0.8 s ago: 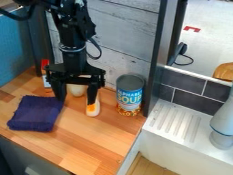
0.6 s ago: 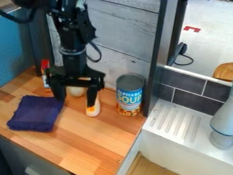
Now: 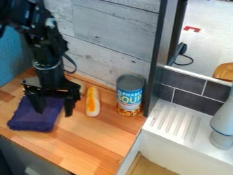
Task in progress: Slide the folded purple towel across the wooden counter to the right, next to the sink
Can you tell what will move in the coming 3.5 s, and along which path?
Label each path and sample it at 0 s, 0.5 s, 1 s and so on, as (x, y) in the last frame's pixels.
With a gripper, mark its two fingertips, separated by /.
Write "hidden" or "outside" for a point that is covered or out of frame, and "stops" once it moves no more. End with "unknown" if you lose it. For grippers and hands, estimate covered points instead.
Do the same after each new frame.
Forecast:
folded purple towel: (36, 114) (36, 114) (36, 114) (36, 114) (41, 115) (52, 117) (78, 127) (99, 137)
toy hot dog bun: (93, 102) (93, 102) (93, 102) (93, 102) (93, 102) (94, 102) (101, 101) (105, 100)
black robot gripper: (40, 114)/(68, 117) (23, 111)/(49, 114) (22, 114)/(47, 116) (21, 116)/(45, 117) (27, 119)/(50, 120) (38, 123)/(61, 125) (63, 131)/(86, 135) (84, 140)/(107, 146)

